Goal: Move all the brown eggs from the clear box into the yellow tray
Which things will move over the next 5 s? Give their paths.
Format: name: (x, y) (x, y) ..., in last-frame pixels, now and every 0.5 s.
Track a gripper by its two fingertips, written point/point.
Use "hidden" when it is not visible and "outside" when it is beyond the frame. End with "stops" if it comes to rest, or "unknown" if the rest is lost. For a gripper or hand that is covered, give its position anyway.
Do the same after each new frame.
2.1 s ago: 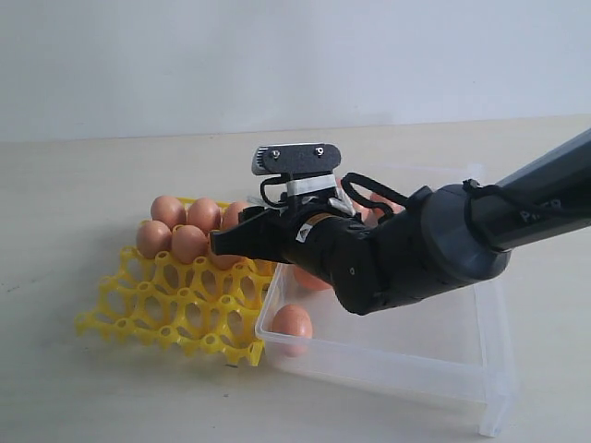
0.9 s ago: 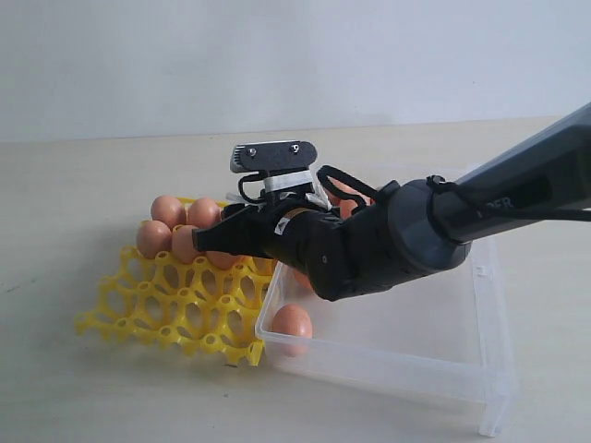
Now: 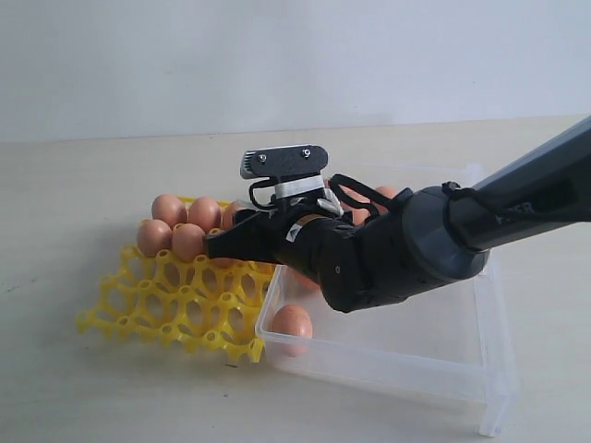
brown egg: (318, 272) (318, 272) (318, 272) (318, 272) (318, 272) (318, 272) hidden hidden hidden hidden (362, 287)
robot's right gripper: (237, 222)/(274, 216) (235, 227)/(276, 219) (221, 203)/(264, 187) (317, 238)/(339, 205) (324, 267)/(341, 230) (313, 268)/(332, 225) (302, 296)/(318, 251) (301, 299)/(314, 265) (300, 300)/(313, 266) (333, 288)/(364, 268) (335, 290)/(369, 273)

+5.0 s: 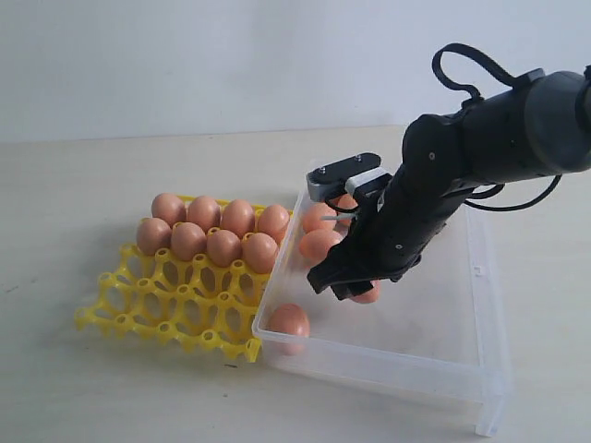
brown egg: (362, 287) (362, 296) (361, 301) (360, 300) (358, 300) hidden hidden hidden hidden hidden (134, 263)
robot's right gripper: (335, 290)/(369, 273) (336, 306)/(373, 287) (337, 310)/(378, 288) (331, 303)/(373, 283) (327, 296)/(362, 281) (324, 271)/(355, 258) (272, 200)/(308, 188) (167, 204)/(206, 187) (102, 198)/(142, 181) (98, 220)/(132, 204) (119, 227)/(120, 227)

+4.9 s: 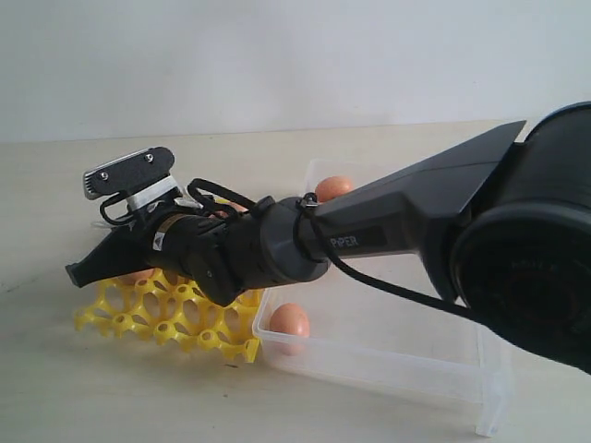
brown egg: hidden hidden (385, 202) (385, 202) (385, 202) (383, 203) (380, 204) (379, 202) (385, 185) hidden hidden
robot's right gripper: (120, 228)/(120, 228) (97, 196)/(110, 190) (161, 237)/(201, 208) (349, 194)/(385, 176) (362, 185)/(399, 178) (369, 191)/(404, 189) (358, 198)/(392, 198) (357, 199)/(388, 199) (359, 171)/(390, 170) (303, 151)/(339, 146) (150, 183)/(193, 173)

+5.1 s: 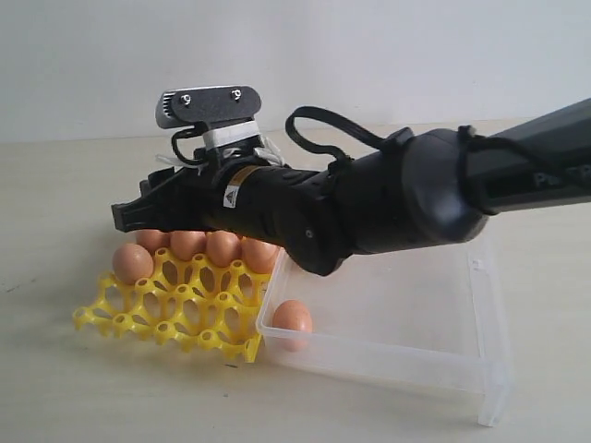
robot's right gripper: (145, 190)/(188, 180) (144, 226)/(183, 215) (137, 226)/(176, 216) (129, 230)/(169, 221) (130, 233)/(169, 224) (124, 236)/(176, 223) (131, 199)/(157, 191) (260, 178)/(272, 170) (350, 182)/(387, 167) (324, 185)/(360, 177) (320, 198)/(354, 189)

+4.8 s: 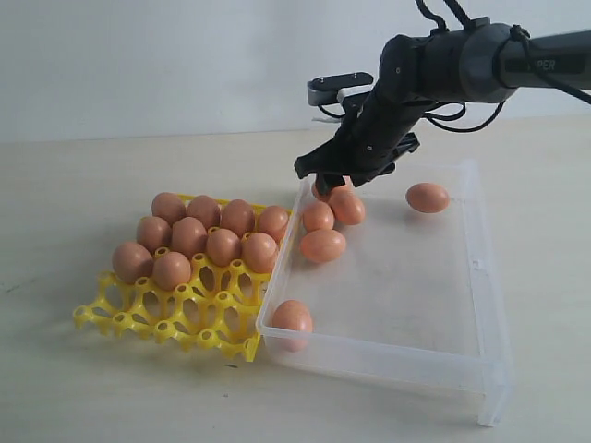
robot's right gripper: (320, 189)/(355, 181) (320, 198)/(354, 190) (321, 212)/(354, 203) (327, 213)/(357, 206) (292, 146)/(331, 140) (187, 212)/(227, 202) (180, 219)/(219, 209) (171, 232)/(210, 221) (172, 238)/(211, 225) (172, 241)/(210, 227) (173, 246)/(211, 231)

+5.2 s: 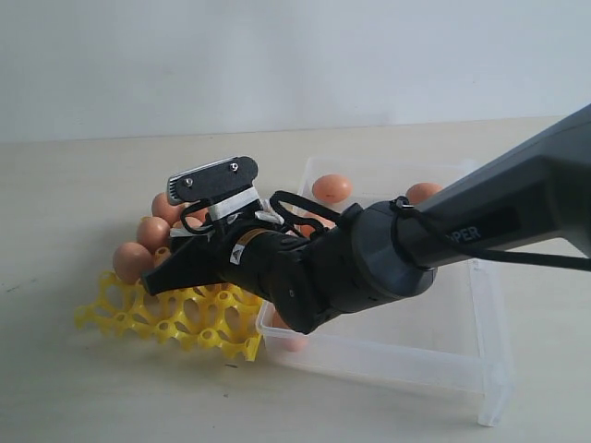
brown egg: (316, 226) (316, 226) hidden (316, 226) (316, 226) (316, 226) (319, 227) (331, 225) stops
robot's right gripper: (173, 246)/(211, 230) (169, 246)/(213, 227) (202, 190)/(209, 186) (348, 209)/(355, 205) (336, 193)/(369, 180) (316, 213)/(348, 208) (304, 217)/(341, 213) (306, 222)/(343, 217) (308, 215)/(345, 210) (311, 217)/(343, 213) (313, 222)/(342, 217)

